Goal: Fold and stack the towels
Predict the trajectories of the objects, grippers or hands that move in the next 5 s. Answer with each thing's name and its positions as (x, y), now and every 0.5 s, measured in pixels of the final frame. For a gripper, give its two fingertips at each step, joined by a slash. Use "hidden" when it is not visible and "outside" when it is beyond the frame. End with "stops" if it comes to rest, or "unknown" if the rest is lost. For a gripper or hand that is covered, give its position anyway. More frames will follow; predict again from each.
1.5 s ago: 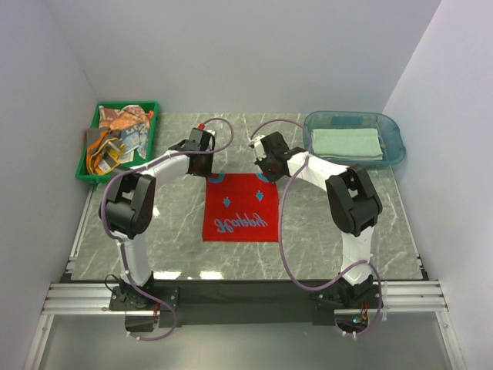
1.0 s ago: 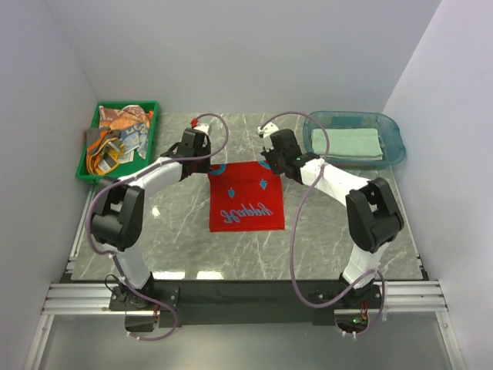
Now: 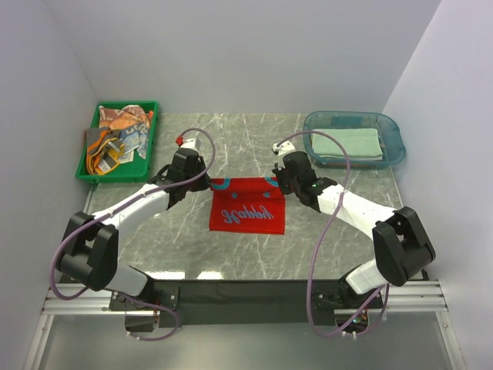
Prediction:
red and blue towel: (247, 206) (248, 210) (248, 213) (246, 215) stops
robot's left gripper: (209, 180)/(209, 180) (209, 194)/(209, 194) (209, 196)/(209, 196) (207, 205)/(207, 205) (202, 218)/(202, 218) (203, 217)/(203, 217) (203, 217)/(204, 217) (204, 214)/(204, 214) (206, 213)/(206, 213) (205, 228)/(220, 225) (214, 212)/(225, 209)
robot's right gripper: (282, 181)/(282, 181) (282, 194)/(282, 194) (283, 196)/(283, 196) (284, 211)/(287, 211) (279, 215)/(294, 214) (266, 201)/(281, 200) (264, 206)/(278, 205) (270, 206)/(270, 206) (274, 201)/(274, 201) (274, 220)/(285, 218) (270, 204)/(280, 204)

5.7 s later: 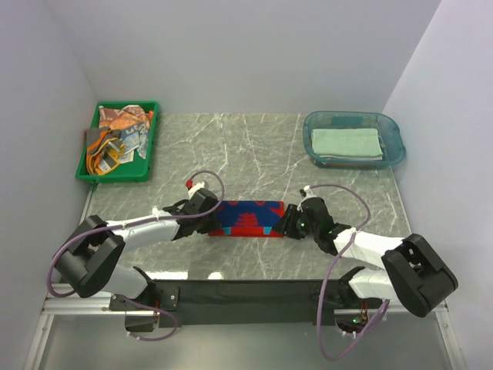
red and blue towel: (246, 219) (246, 217) (246, 219) (245, 218) (243, 217) (233, 217) (230, 217) (230, 217) (231, 218) (230, 218) (236, 215)
robot's left gripper: (217, 226)/(220, 226) (211, 226)/(227, 218) (213, 202)/(226, 192) (209, 203)/(220, 193) (221, 214)/(230, 208) (201, 230)/(207, 225) (227, 205)/(249, 201) (261, 229)/(278, 234) (264, 231)/(268, 233) (260, 232)/(260, 232) (265, 227)/(265, 227)
robot's right gripper: (273, 228)/(278, 229) (273, 217)/(280, 218) (256, 189)/(267, 193) (258, 192)/(268, 196) (258, 205)/(268, 208) (266, 209)/(275, 213) (289, 190)/(310, 195) (302, 201)/(325, 207) (296, 207)/(317, 212) (276, 211)/(292, 220) (258, 207)/(269, 219)

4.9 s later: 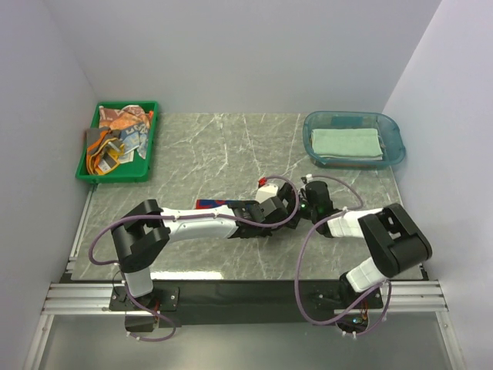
red and blue towel: (233, 218) (250, 193) (266, 168) (287, 142) (322, 129) (329, 131) (332, 132) (336, 133) (339, 136) (342, 140) (345, 141)
robot's left gripper: (265, 227)/(265, 227) (269, 224)/(270, 224) (251, 209)/(274, 210) (171, 176)/(195, 169) (167, 189)/(191, 181) (167, 192)/(190, 184) (168, 192)/(191, 184) (169, 193)/(191, 185) (170, 194)/(192, 186) (170, 194)/(192, 186) (164, 187)/(186, 179)
robot's right gripper: (260, 207)/(272, 219) (253, 212)/(258, 218) (264, 193)/(264, 193) (297, 132)/(297, 132) (339, 119)/(339, 119) (347, 128)/(347, 128) (354, 128)/(354, 128) (359, 127)/(359, 127) (361, 132)/(362, 132) (375, 124)/(389, 127) (349, 131)/(364, 139)

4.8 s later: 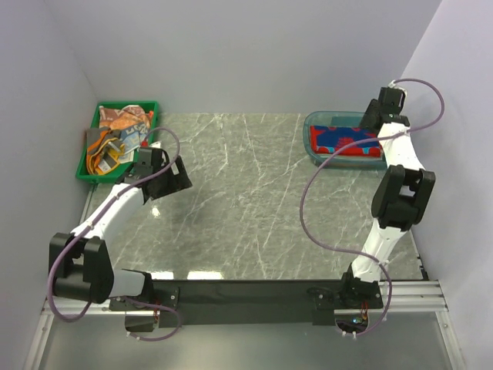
orange and grey towel: (104, 151) (104, 151) (104, 151) (105, 149) (108, 136) (184, 116) (217, 158) (216, 202) (216, 213) (222, 199) (252, 149)
robot's left gripper: (168, 192)/(191, 184) (153, 185)/(176, 174) (115, 161)/(133, 142) (105, 154)/(113, 141) (104, 136)/(104, 136) (181, 91)/(181, 91) (198, 213)/(212, 204) (194, 196)/(216, 189) (198, 205)/(216, 199) (208, 203)/(208, 203) (216, 140)/(230, 134)
robot's right gripper: (364, 126)/(377, 131) (326, 137)/(343, 146) (296, 171)/(313, 174) (287, 175)/(302, 176) (286, 178)/(301, 179) (287, 182)/(303, 182) (281, 190)/(296, 188) (272, 206)/(285, 206) (254, 200)/(268, 195) (264, 204)/(264, 204) (283, 140)/(283, 140)

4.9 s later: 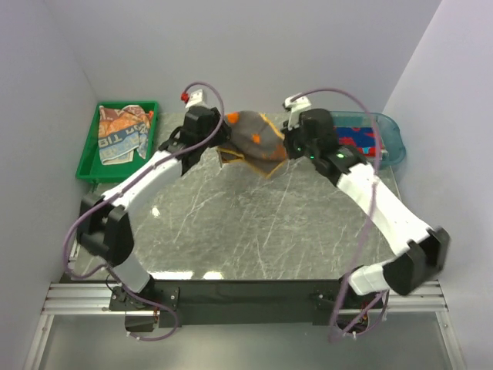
orange and grey towel: (252, 142) (253, 195) (253, 213) (253, 213) (253, 213) (253, 212) (232, 218) (228, 216) (227, 215) (227, 208) (223, 196)
robot's left gripper: (221, 134)/(231, 130) (188, 221)/(202, 206) (196, 209)/(214, 198) (200, 201)/(225, 195) (155, 189)/(181, 179) (144, 189)/(169, 177) (133, 189)/(156, 174) (165, 190)/(183, 178) (188, 198)/(205, 186) (190, 181)/(206, 169) (187, 160)/(202, 146)
robot's right gripper: (283, 143)/(283, 143) (243, 236)/(243, 236) (264, 216)/(280, 207) (277, 185)/(292, 185) (279, 184)/(288, 184) (281, 180)/(281, 180) (176, 180)/(190, 175) (248, 214)/(259, 210) (265, 219)/(276, 216) (278, 221)/(278, 221) (288, 240)/(297, 240)

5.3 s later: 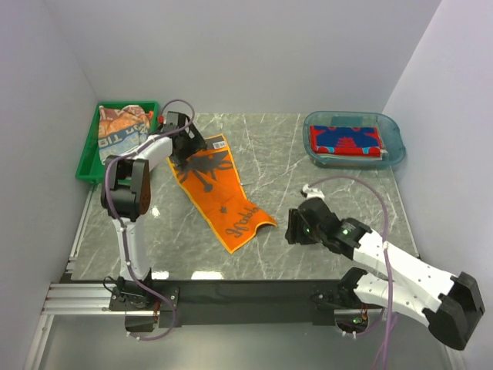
orange and grey towel: (217, 191) (217, 192) (219, 195) (225, 208) (225, 211) (233, 212) (243, 217) (245, 221) stops
robot's left gripper: (188, 161)/(206, 149) (215, 208)/(233, 204) (220, 237)/(231, 237) (211, 258)/(224, 260) (196, 226)/(217, 219) (199, 200)/(217, 194) (220, 202)/(241, 201) (193, 169)/(215, 162) (183, 172)/(200, 167) (186, 172)/(195, 170) (192, 170)/(197, 170)
robot's right gripper: (286, 236)/(300, 235) (273, 203)/(281, 203) (267, 206)/(275, 205) (263, 213)/(270, 212) (255, 214)/(262, 212) (261, 220)/(268, 219) (275, 237)/(284, 236) (259, 166)/(270, 163) (249, 156)/(258, 152) (242, 153)/(254, 148) (244, 154)/(255, 150)

